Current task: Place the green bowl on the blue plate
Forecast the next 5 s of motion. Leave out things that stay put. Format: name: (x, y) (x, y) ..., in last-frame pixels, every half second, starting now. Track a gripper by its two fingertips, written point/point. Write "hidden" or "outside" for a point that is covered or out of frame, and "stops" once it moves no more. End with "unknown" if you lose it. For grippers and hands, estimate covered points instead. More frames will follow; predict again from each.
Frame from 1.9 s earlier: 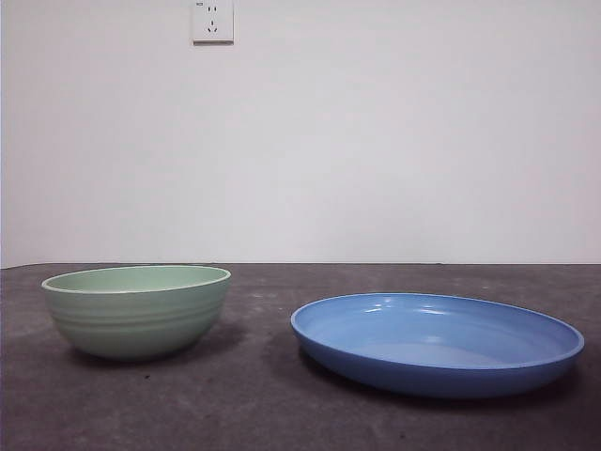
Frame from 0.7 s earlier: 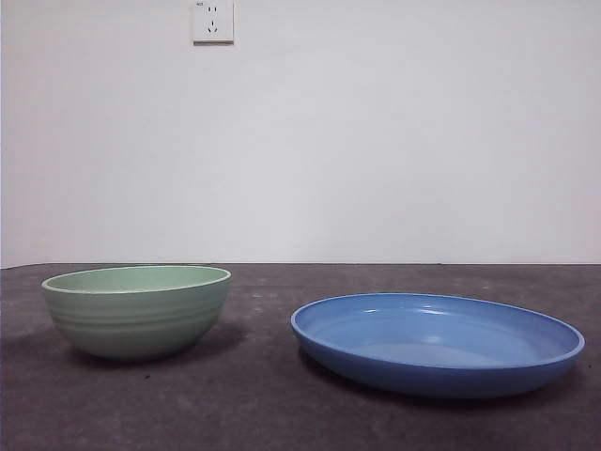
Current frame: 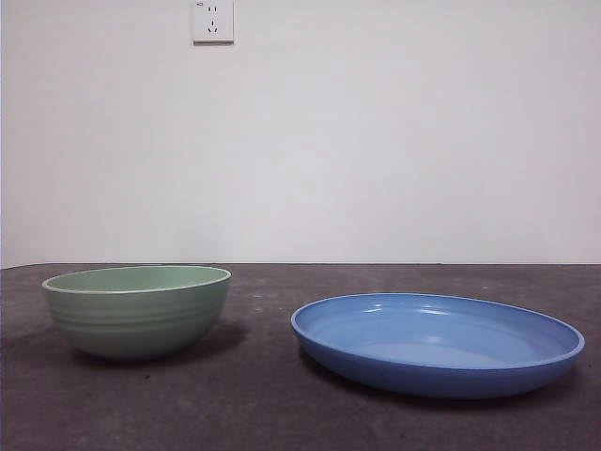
green bowl: (136, 311) (136, 311) (136, 311) (136, 311) (136, 311) (136, 311) (136, 311) (138, 308) (172, 266) (255, 232) (386, 259)
left gripper: outside outside outside outside (0, 137)/(91, 110) (23, 247)/(119, 221) (20, 312)/(112, 298) (51, 319)/(84, 309) (92, 256)/(115, 253) (180, 216)/(195, 216) (305, 244)/(318, 244)

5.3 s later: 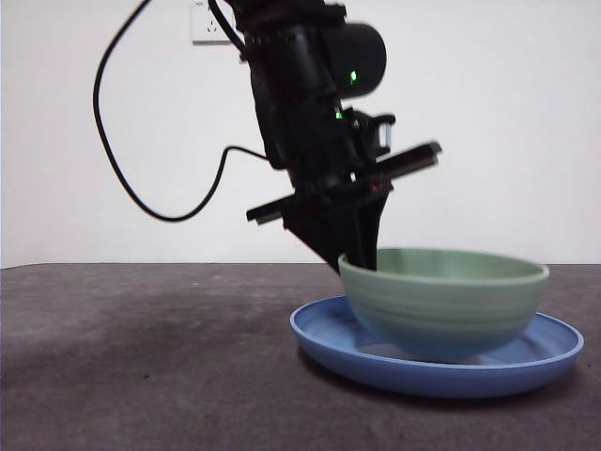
green bowl: (444, 303) (434, 304) (426, 307) (421, 310) stops
left gripper: (353, 285)/(367, 286) (349, 290)/(362, 290) (322, 218)/(372, 201) (295, 138)/(386, 101) outside outside outside outside outside outside outside
right gripper: outside outside outside outside outside outside outside outside outside (519, 174)/(598, 223) (516, 260)/(576, 298)

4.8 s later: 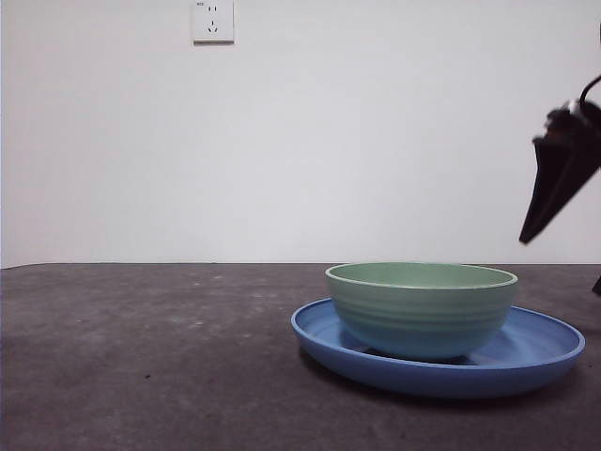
green bowl: (421, 310) (421, 310) (421, 310) (410, 289) (366, 247) (263, 269) (253, 304) stops
blue plate: (437, 345) (437, 345) (437, 345) (424, 322) (377, 275) (267, 303) (258, 338) stops
right gripper: (522, 243)/(593, 291) (507, 287)/(546, 310) (505, 317)/(526, 322) (500, 309)/(510, 311) (460, 268)/(468, 270) (361, 286)/(374, 288) (350, 264)/(386, 278) (409, 88)/(457, 120) (498, 0)/(546, 27) outside outside

